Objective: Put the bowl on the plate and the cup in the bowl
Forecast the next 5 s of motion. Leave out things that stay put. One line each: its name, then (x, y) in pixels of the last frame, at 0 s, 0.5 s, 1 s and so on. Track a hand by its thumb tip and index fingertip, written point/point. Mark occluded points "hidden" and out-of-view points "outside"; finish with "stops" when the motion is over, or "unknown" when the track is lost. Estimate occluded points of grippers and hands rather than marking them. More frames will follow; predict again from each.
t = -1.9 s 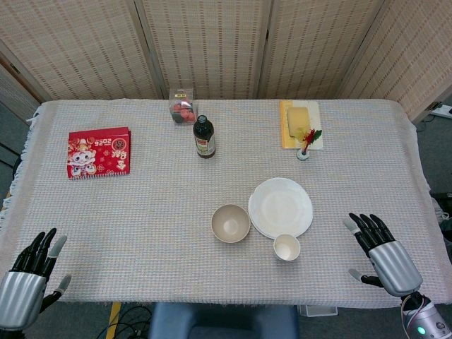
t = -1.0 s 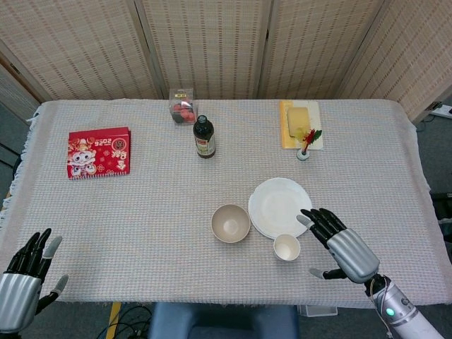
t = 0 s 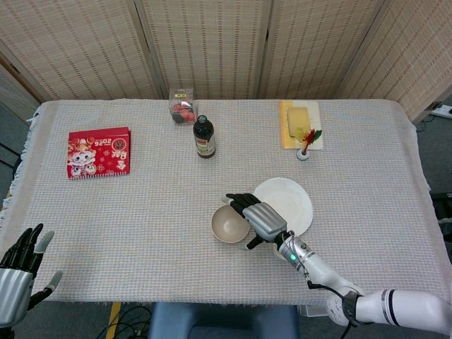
beige bowl: (230, 223) (230, 223) (230, 223) (230, 224) (231, 220) (247, 203) (279, 205) (289, 206) stops
left robot hand: (61, 272)/(52, 232) (54, 273)/(43, 233) (51, 274)/(38, 234) (49, 275)/(36, 235) (48, 275)/(34, 235) (51, 275)/(39, 235) (57, 272)/(48, 233) (57, 271)/(49, 231) (57, 270)/(49, 231) (58, 269)/(50, 230) (63, 269)/(56, 230)
right robot hand: (239, 246)/(222, 199) (225, 249)/(208, 203) (228, 249)/(209, 203) (227, 247)/(209, 203) (227, 242)/(211, 198) (241, 225)/(228, 178) (273, 226)/(260, 181) (282, 227)/(271, 182) (282, 228)/(271, 184) (292, 227)/(277, 179) (303, 248)/(281, 199)

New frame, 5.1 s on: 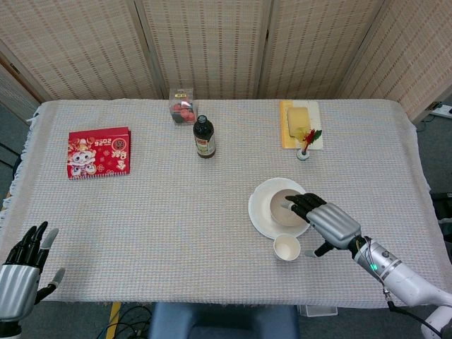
white paper cup: (287, 248) (287, 248) (287, 248) (286, 248) (287, 248) (287, 248) (287, 235) (292, 215) (302, 207) (297, 208) (293, 206)
right robot hand: (305, 253)/(281, 204) (309, 269)/(283, 230) (304, 269)/(280, 232) (300, 266)/(275, 230) (299, 266)/(274, 230) (295, 261)/(278, 233) (295, 248)/(281, 221) (299, 229)/(288, 199) (309, 220)/(299, 191) (302, 220)/(293, 192) (297, 218)/(288, 191)

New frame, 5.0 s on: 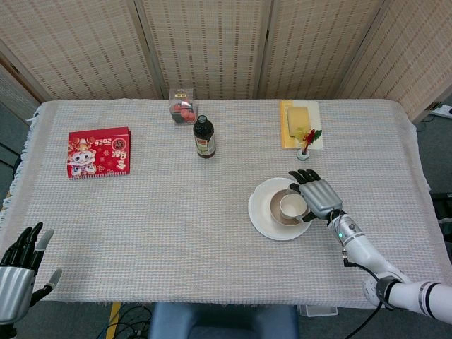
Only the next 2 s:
left robot hand: (60, 270)/(52, 230) (61, 270)/(53, 230) (64, 271)/(58, 232) (64, 270)/(58, 232) (69, 271)/(64, 232)
right robot hand: (297, 218)/(288, 191) (309, 222)/(297, 174) (343, 233)/(338, 179) (356, 258)/(354, 207) (353, 263)/(350, 212)

